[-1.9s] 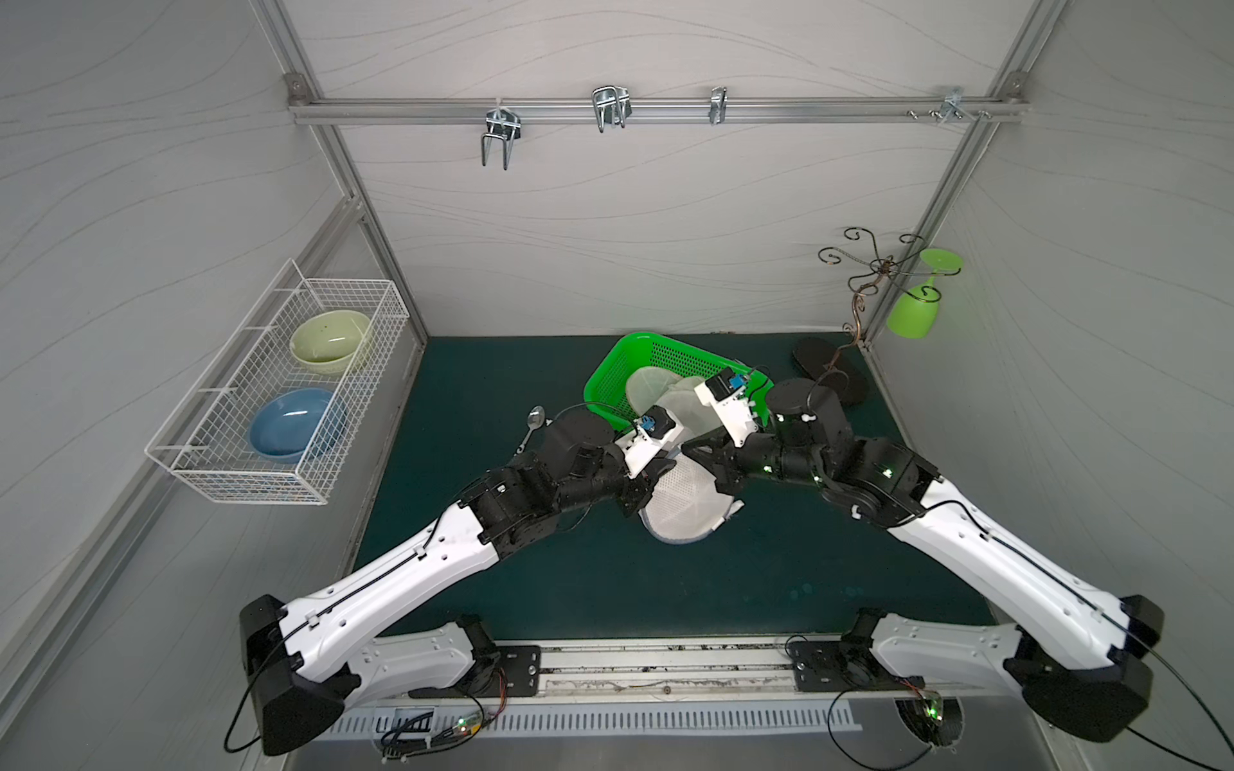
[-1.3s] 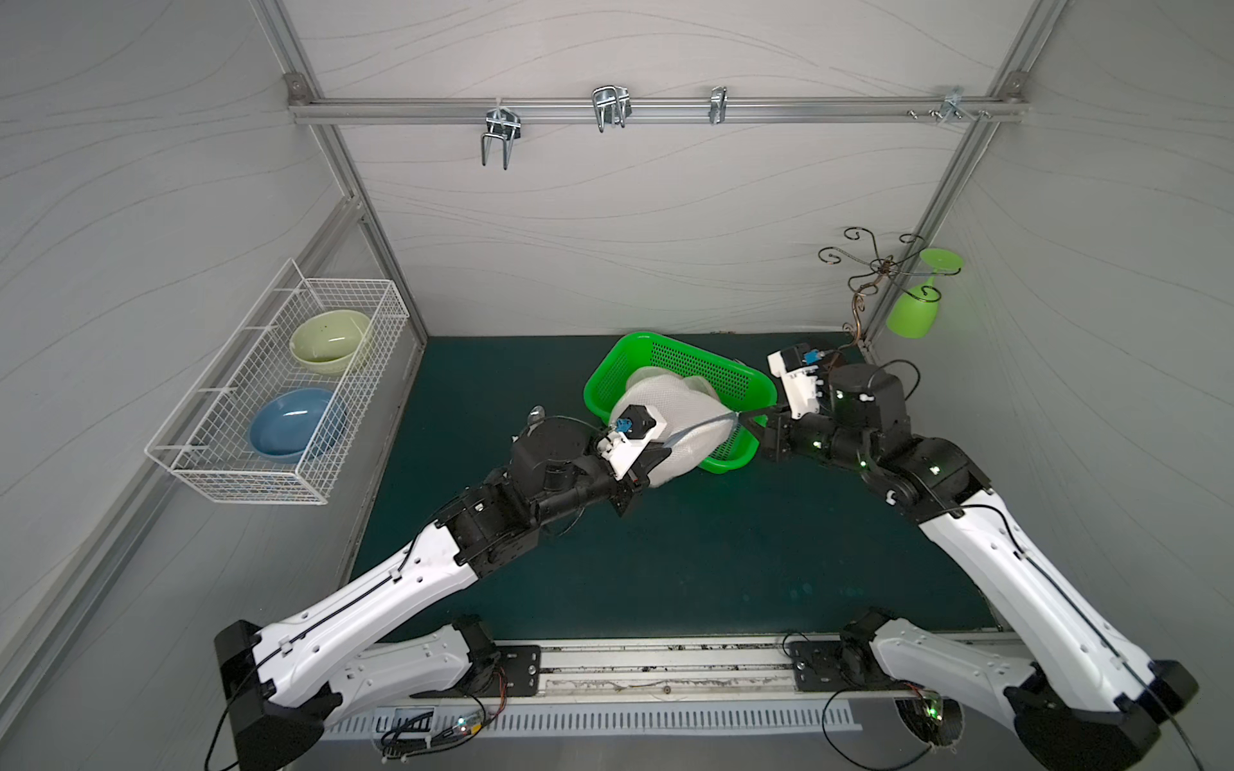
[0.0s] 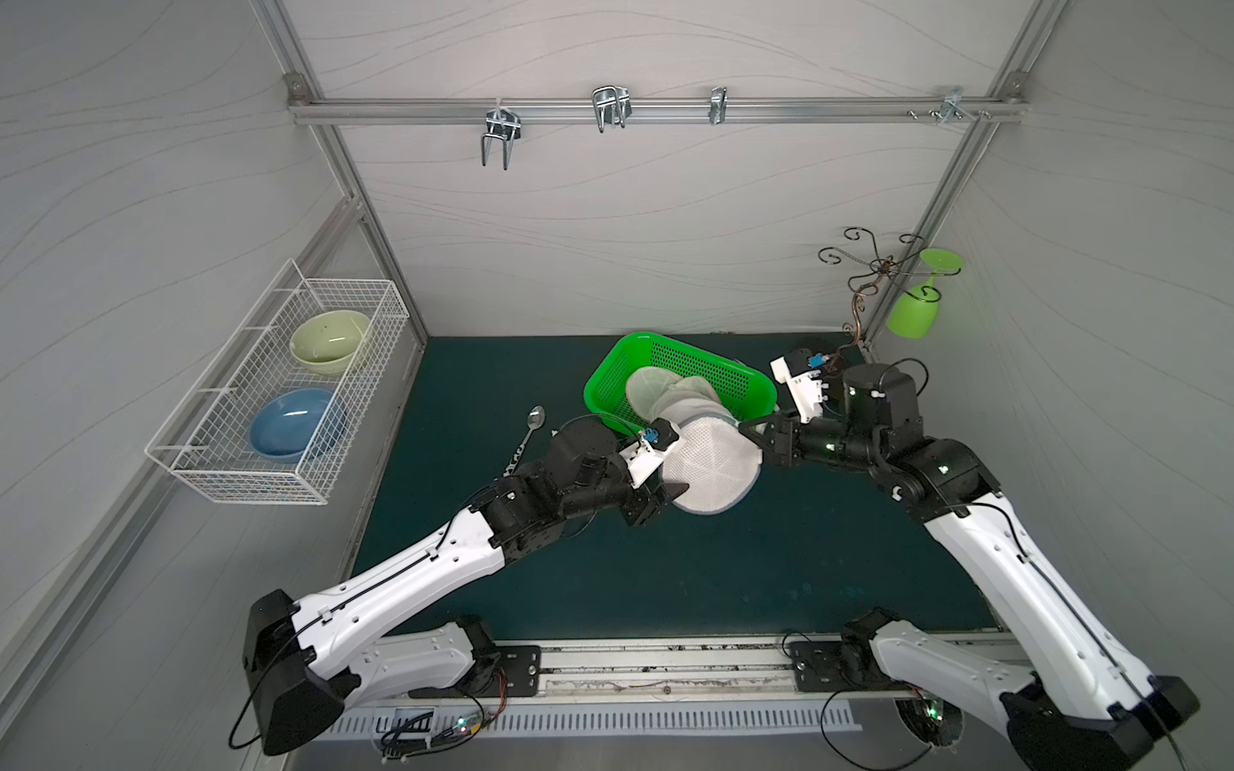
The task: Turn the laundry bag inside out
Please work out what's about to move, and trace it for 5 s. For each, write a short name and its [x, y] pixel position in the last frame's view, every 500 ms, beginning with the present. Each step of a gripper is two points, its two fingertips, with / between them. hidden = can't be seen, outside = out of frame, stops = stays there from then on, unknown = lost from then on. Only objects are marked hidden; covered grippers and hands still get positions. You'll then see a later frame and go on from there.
white mesh laundry bag with grey trim: [708, 459] [737, 465] [700, 501] [689, 474] [693, 471] [687, 472] [680, 476] [679, 484] [646, 482] [565, 487] [563, 497]
robot's left gripper: [669, 457]/[688, 487] [654, 455]/[677, 486] [678, 456]/[698, 485] [687, 473]/[688, 475] [688, 473]/[689, 474] [687, 475]/[687, 476] [663, 469]/[663, 470] [663, 466]/[664, 467] [609, 446]/[632, 462] [478, 421]/[529, 427] [496, 443]/[545, 448]
robot's right gripper: [740, 428]/[741, 428] [742, 435]/[743, 434] [709, 462]/[710, 461] [705, 457]/[706, 456] [720, 441]/[721, 440] [725, 444]/[727, 443] [724, 459]/[740, 454] [708, 462]/[712, 457] [670, 459]/[672, 459] [561, 459]/[563, 460] [579, 474]/[588, 476]

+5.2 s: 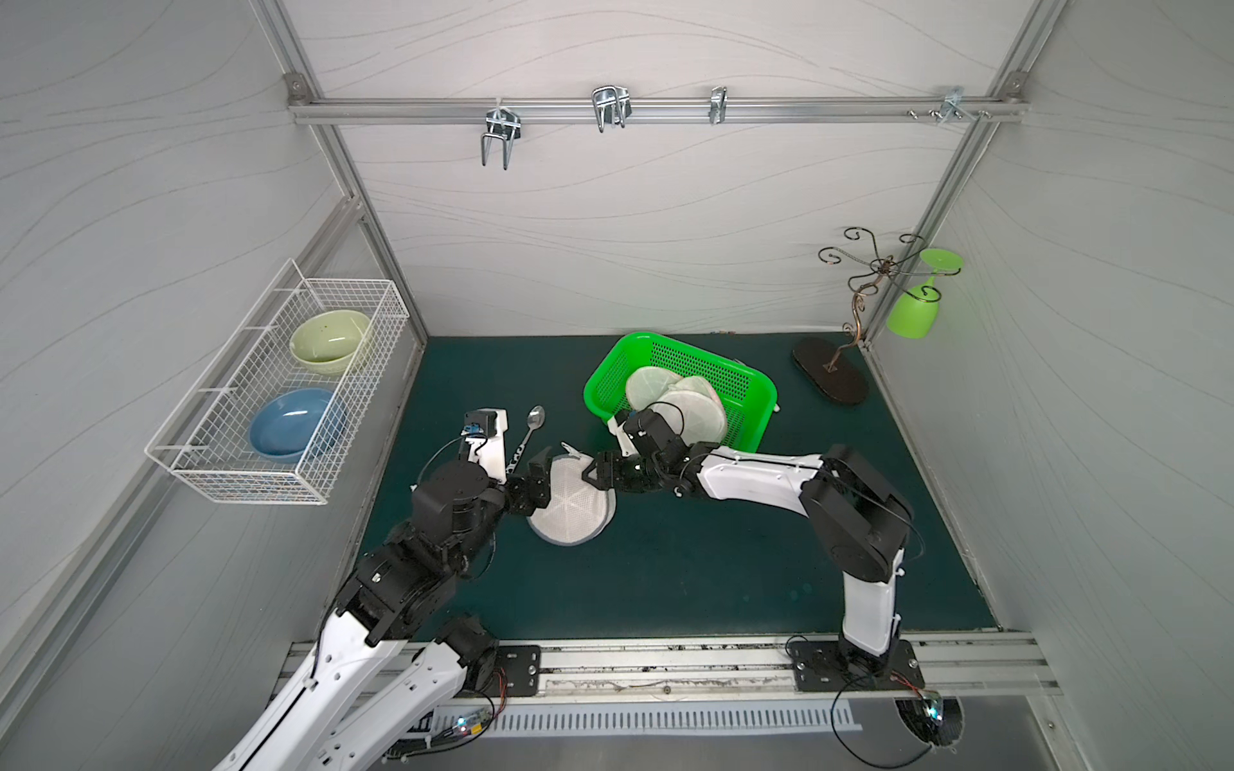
white mesh laundry bag with pink trim: [675, 405] [676, 406] [677, 409] [674, 407] [685, 405] [699, 399] [698, 406] [694, 414] [691, 414] [701, 391] [715, 367]
robot's left gripper: [504, 446]/[551, 450] [524, 448]/[574, 452] [547, 453]/[594, 457] [554, 452]/[600, 457] [546, 444]/[593, 451] [615, 428]/[648, 459] [687, 405]/[716, 444] [666, 407]/[699, 444] [653, 403]/[689, 438] [649, 398]/[685, 435] [681, 404]/[707, 457]
robot's right gripper: [583, 476]/[605, 478] [662, 392]/[687, 389] [709, 415]/[738, 416] [711, 416]/[719, 416] [718, 391]/[719, 391] [727, 367]/[728, 367] [732, 344]/[733, 345] [718, 385]/[746, 389] [717, 403]/[735, 402] [722, 386]/[724, 386] [755, 309]/[757, 310]

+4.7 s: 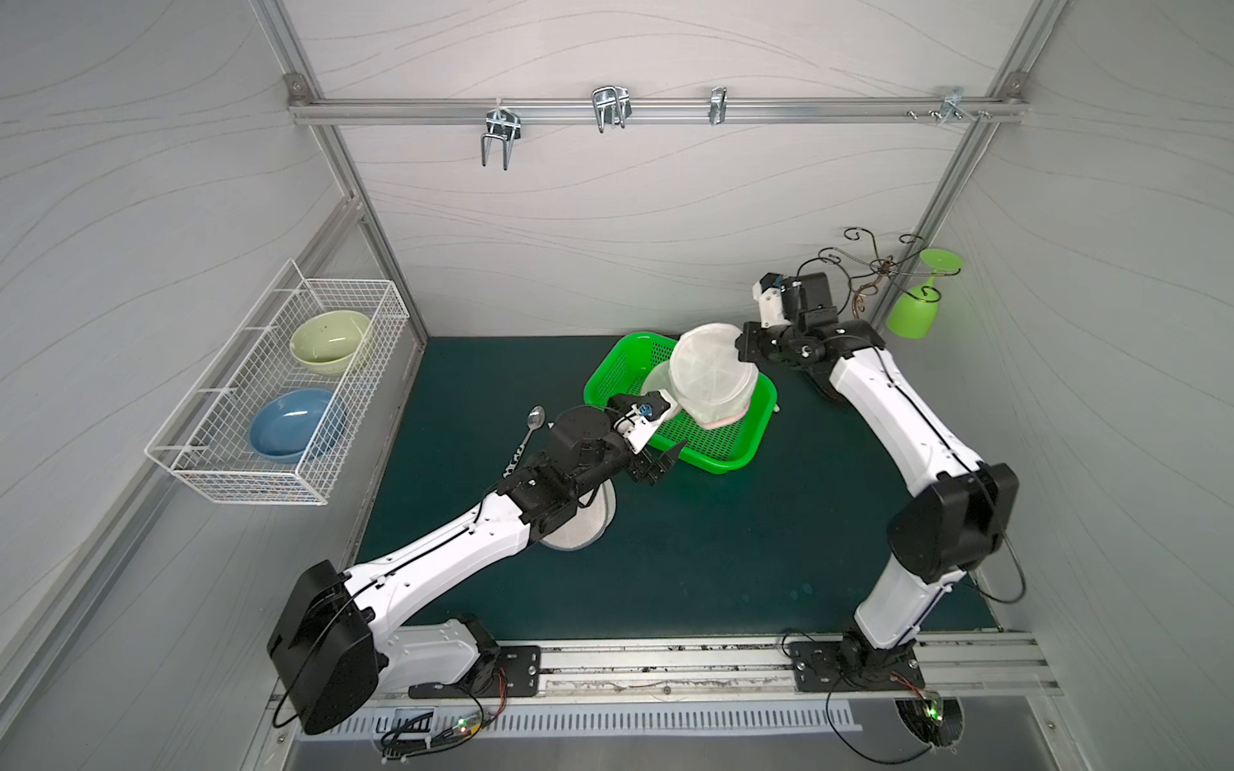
white mesh laundry bag with pink trim: [708, 376] [719, 360] [710, 380] [700, 389] [681, 403] [661, 416] [673, 457] [684, 498] [685, 516] [688, 492] [700, 459]
robot's left gripper: [653, 401]/[687, 441] [700, 396]/[722, 454] [713, 402]/[720, 433] [709, 412]/[709, 412] [658, 393]/[658, 393] [642, 402]/[643, 402] [661, 424]/[661, 425] [668, 480]/[668, 480] [665, 507]/[665, 508] [645, 439]/[657, 478] [656, 437]/[677, 476]
robot's right gripper: [736, 344]/[738, 344] [750, 323]/[752, 323] [742, 348]/[744, 348] [737, 364]/[739, 364] [746, 399]/[780, 378] [709, 475]/[729, 430] [702, 430]/[729, 386] [709, 460]/[723, 412] [701, 491]/[701, 471] [702, 472]/[702, 469] [703, 436]/[704, 434]

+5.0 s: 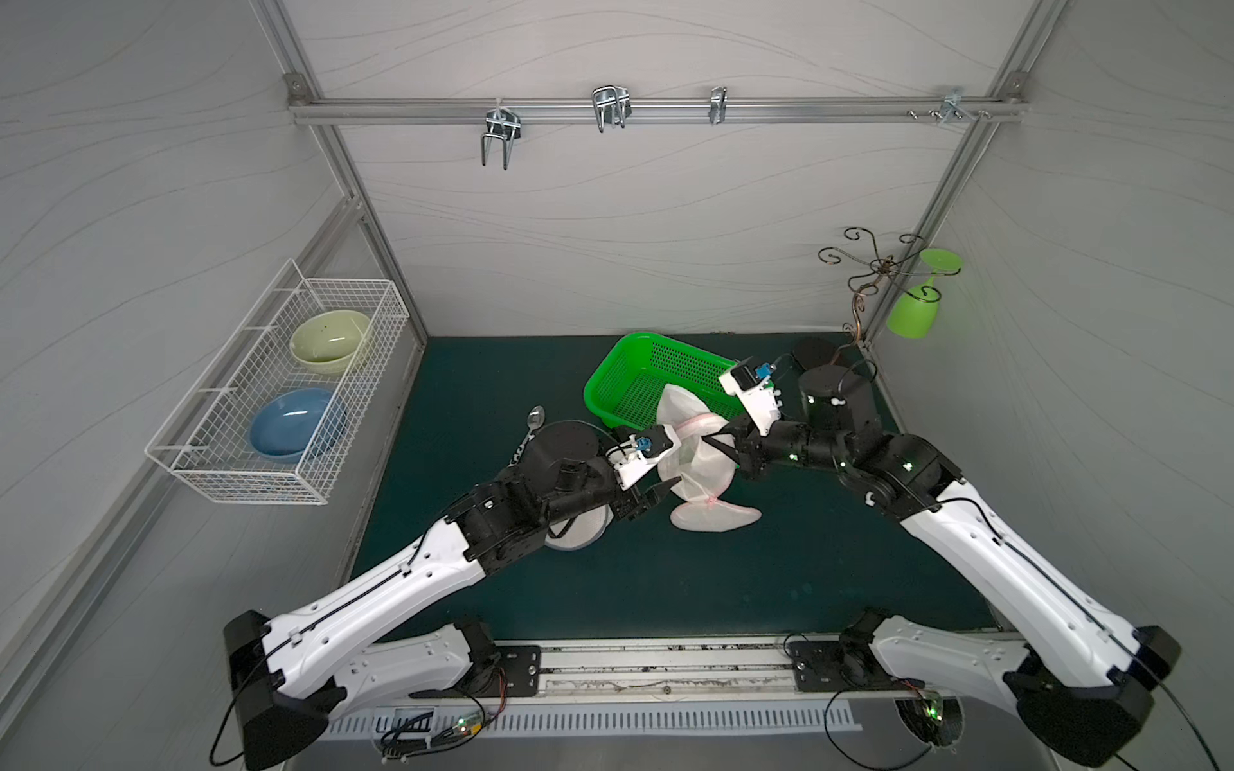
white mesh laundry bag with pink trim: [700, 459] [704, 476] [700, 488] [696, 499] [696, 499] [696, 499] [705, 480] [718, 443] [713, 448] [696, 482] [693, 493]
robot's left gripper: [656, 437]/[677, 476] [665, 425]/[669, 432] [660, 421]/[660, 421] [674, 437]/[674, 437] [661, 431]/[667, 442] [655, 427]/[667, 446] [650, 428]/[662, 448] [634, 446]/[645, 457] [639, 413]/[652, 448] [653, 442]/[660, 480] [653, 439]/[660, 477]
robot's right gripper: [703, 436]/[704, 434] [706, 445]/[707, 443] [711, 469]/[713, 467] [717, 504]/[717, 501] [726, 476]/[727, 474] [726, 466]/[727, 464] [731, 452]/[731, 450] [743, 408]/[744, 406] [717, 457]/[717, 455] [704, 474]/[704, 472] [703, 483]/[703, 481]

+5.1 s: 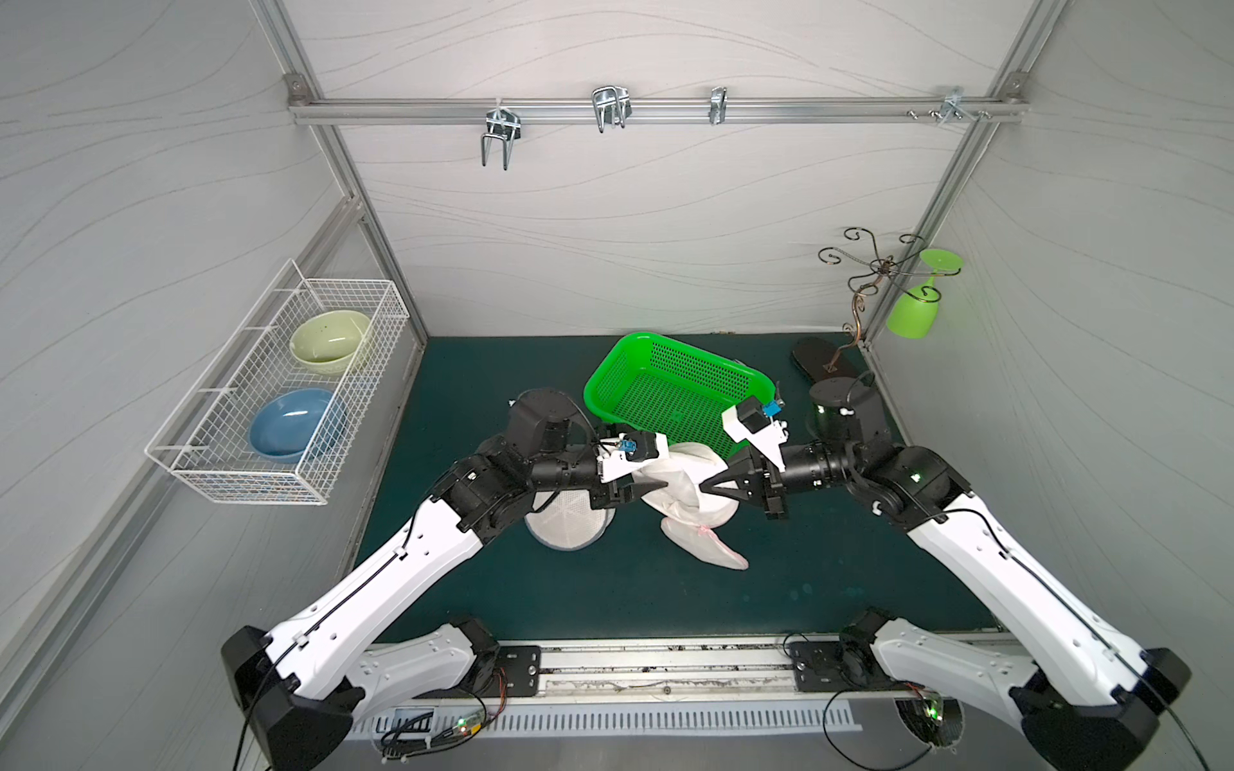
white mesh laundry bag with pink trim: [692, 495] [686, 493] [661, 488] [657, 463] [662, 459] [677, 459] [670, 457] [662, 445] [656, 430] [652, 416] [651, 404]
robot's left gripper: [661, 447]/[666, 484] [671, 484]/[671, 491] [660, 474]/[660, 475] [654, 449]/[654, 450] [656, 443]/[656, 444] [653, 445]/[653, 446] [648, 474]/[649, 475] [651, 485]/[651, 486] [644, 425]/[644, 425] [639, 396]/[640, 396] [640, 377]/[640, 377]
robot's right gripper: [700, 486]/[700, 484] [700, 470]/[700, 468] [731, 453]/[742, 424] [698, 487]/[707, 472] [687, 471]/[694, 462] [708, 463]/[708, 462] [719, 420]/[719, 419] [688, 474]/[690, 473] [735, 449]/[751, 436] [688, 478]/[704, 446] [675, 445]/[686, 426]

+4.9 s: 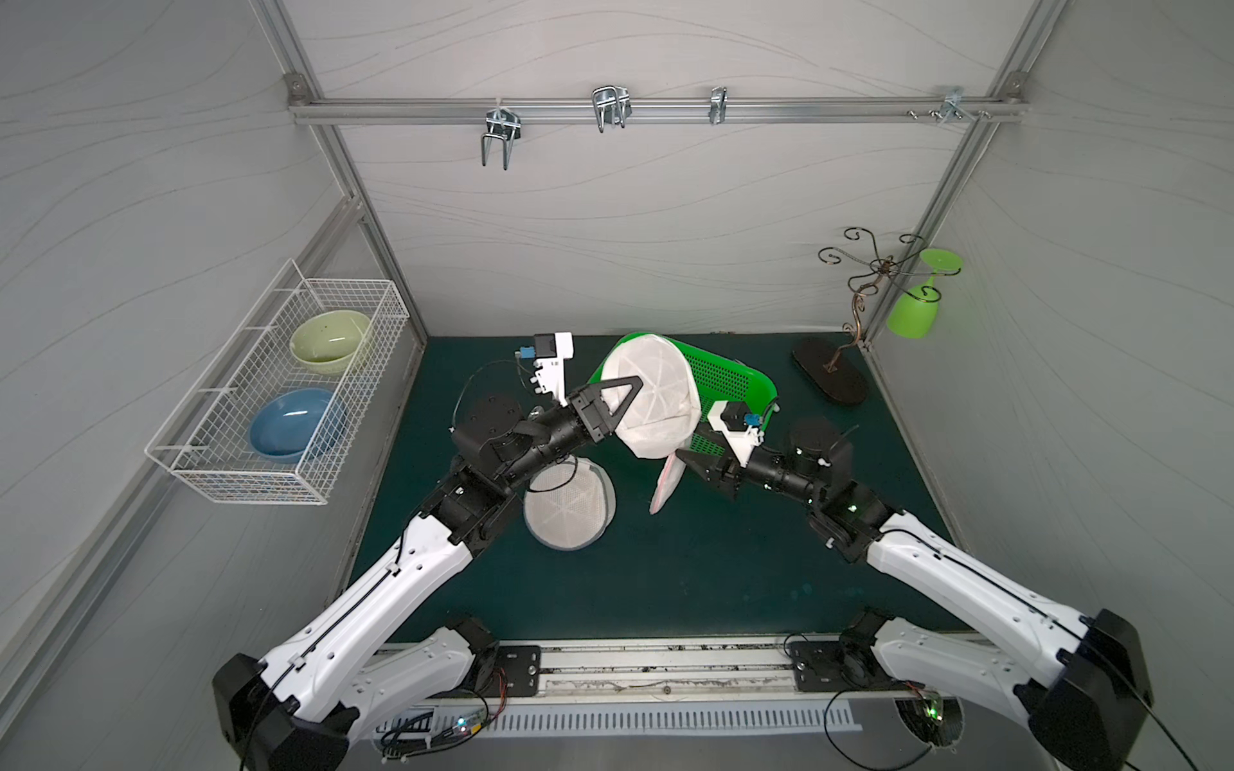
white mesh laundry bag with pink trim: [652, 407] [646, 395] [644, 403] [639, 390] [641, 387] [634, 401] [627, 416] [630, 425] [638, 430] [654, 430] [669, 430]
robot's left gripper: [640, 380]/[640, 380] [631, 364]/[631, 364] [623, 365]/[623, 365] [622, 356]/[621, 356] [623, 352]/[623, 351] [634, 348]/[634, 347] [613, 376]/[613, 375] [610, 384]/[610, 384] [609, 397]/[606, 385] [566, 390]/[594, 386] [588, 415]/[616, 457]
robot's right gripper: [676, 453]/[690, 428] [669, 438]/[679, 423] [689, 445]/[713, 408] [662, 409]/[676, 393] [671, 400]/[672, 399] [661, 416]/[665, 413] [709, 426]/[733, 400] [662, 428]/[675, 396] [657, 391]/[658, 388] [715, 356]/[717, 355] [721, 380]/[723, 378]

